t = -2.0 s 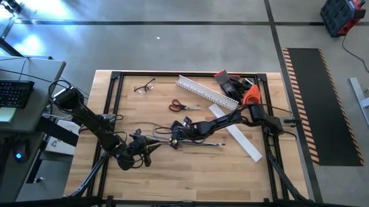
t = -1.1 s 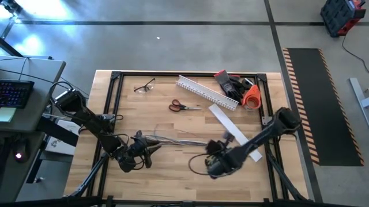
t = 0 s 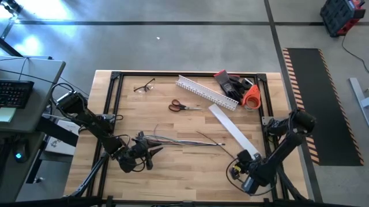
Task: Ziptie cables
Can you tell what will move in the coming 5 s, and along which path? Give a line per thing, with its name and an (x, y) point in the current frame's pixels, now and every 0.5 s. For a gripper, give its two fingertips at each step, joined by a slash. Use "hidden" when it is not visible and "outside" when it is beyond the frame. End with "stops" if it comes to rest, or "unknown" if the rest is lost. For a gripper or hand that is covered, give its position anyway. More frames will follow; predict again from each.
bundle of cables: (180, 142) (180, 142) (179, 142) (179, 142) (179, 142) (181, 142) (185, 142) (187, 143) (187, 144) (188, 147) (187, 148)
black zip tie: (217, 144) (216, 140) (216, 137) (212, 142) (209, 144) (207, 144) (200, 143) (194, 141) (191, 140) (192, 145) (194, 144)
robot's left gripper: (162, 145)/(163, 147) (165, 145)/(166, 147) (168, 151)/(169, 154) (171, 155)/(172, 158) (196, 150)/(195, 154) (203, 142)/(203, 147) (207, 138)/(207, 138) (212, 144)/(212, 144) (212, 144)/(211, 148) (203, 143)/(203, 147) (187, 143)/(187, 146)
robot's right gripper: (236, 162)/(236, 162) (219, 164)/(219, 164) (205, 161)/(205, 161) (214, 169)/(214, 169) (212, 167)/(212, 167) (212, 167)/(212, 167) (211, 166)/(211, 166) (205, 160)/(205, 160) (206, 162)/(206, 162) (205, 166)/(206, 166) (204, 182)/(208, 179)

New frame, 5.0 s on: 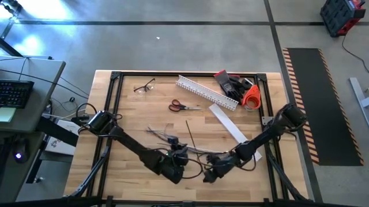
black zip tie: (194, 144) (194, 144) (194, 143) (194, 143) (194, 142) (195, 142) (195, 142) (196, 143) (202, 145) (206, 145) (207, 146)
robot's left gripper: (187, 143)/(187, 146) (177, 140)/(177, 141) (176, 146)/(176, 146) (176, 147)/(176, 147) (178, 148)/(178, 148) (178, 148)/(178, 148) stops
robot's right gripper: (204, 182)/(208, 179) (203, 175)/(204, 167) (202, 170)/(202, 168) (200, 171)/(200, 171) (193, 171)/(193, 171) (195, 174)/(195, 174) (200, 177)/(196, 172) (198, 172)/(194, 170) (196, 171)/(196, 170) (190, 170)/(190, 170) (194, 171)/(192, 168)

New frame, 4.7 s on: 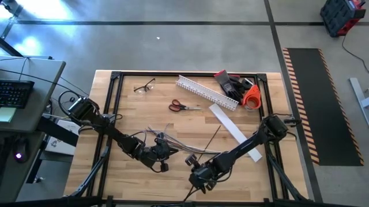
robot's left gripper: (178, 150)/(178, 150) (180, 151)/(180, 151) (180, 151)/(180, 151) (183, 158)/(183, 159) (199, 167)/(198, 171) (202, 167)/(201, 171) (203, 170)/(202, 174) (203, 169)/(203, 171) stops
robot's right gripper: (192, 173)/(192, 173) (193, 169)/(190, 165) (191, 169)/(191, 169) (192, 168)/(192, 167) (196, 170)/(196, 170) (198, 172)/(198, 172) (198, 170)/(198, 170) (200, 167)/(200, 167) (211, 168)/(211, 168) (207, 169)/(208, 164) (203, 168)/(203, 167)

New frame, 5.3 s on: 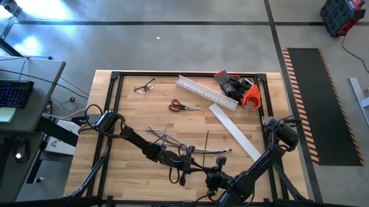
robot's right gripper: (203, 168)/(203, 168) (212, 169)/(212, 169) (212, 172)/(212, 171) (202, 171)/(203, 166) (201, 169)/(201, 169) (200, 169)/(200, 169) (200, 169)/(200, 169) (201, 175)/(202, 170) (212, 174)/(213, 166) (208, 145)/(211, 140) (208, 136)/(212, 131)

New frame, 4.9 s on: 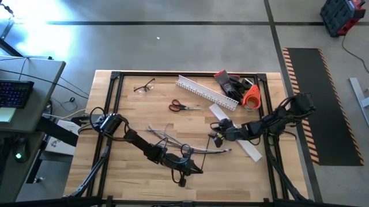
black zip tie: (205, 154) (206, 153) (206, 153) (206, 154) (206, 155) (205, 156) (204, 157) (200, 158) (195, 158) stops
robot's left gripper: (203, 172)/(203, 172) (203, 171)/(203, 171) (203, 171)/(203, 171) (203, 170)/(203, 170) (204, 170)/(204, 170) (203, 171)/(203, 171) (202, 171)/(202, 171) (196, 165)/(196, 165) (193, 165)/(193, 165) stops
robot's right gripper: (208, 135)/(213, 130) (205, 140)/(208, 134) (205, 144)/(207, 140) (207, 144)/(207, 144) (206, 144)/(206, 144) (204, 150)/(204, 150) (204, 152)/(204, 152) (200, 151)/(200, 151) (193, 149)/(193, 149) (194, 151)/(194, 151) (193, 154)/(193, 154)

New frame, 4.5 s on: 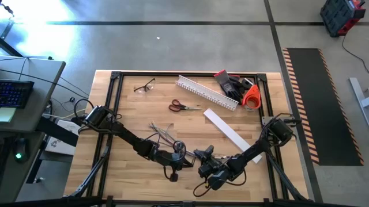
bundle of cables: (186, 151) (185, 152) (185, 152) (185, 152) (185, 152) (185, 152) (186, 152) (186, 149) (184, 147) (182, 145) (180, 143)
black zip tie: (194, 158) (194, 159) (193, 159) (192, 160) (192, 161) (193, 162) (198, 156) (204, 150) (201, 147) (195, 146) (190, 144)
robot's left gripper: (193, 166)/(193, 166) (193, 166)/(193, 166) (193, 168)/(193, 168) (193, 165)/(193, 165) (194, 164)/(194, 164) (194, 166)/(194, 166) (198, 161)/(198, 161) (205, 156)/(205, 156) (196, 148)/(196, 148) (191, 149)/(191, 149) (191, 144)/(191, 144)
robot's right gripper: (194, 151)/(194, 151) (193, 154)/(193, 154) (193, 155)/(193, 155) (191, 159)/(191, 159) (191, 162)/(191, 162) (191, 164)/(190, 162) (204, 171)/(203, 163) (204, 168)/(208, 161) (213, 153)/(218, 149) (196, 163)/(199, 157) (191, 153)/(196, 148)

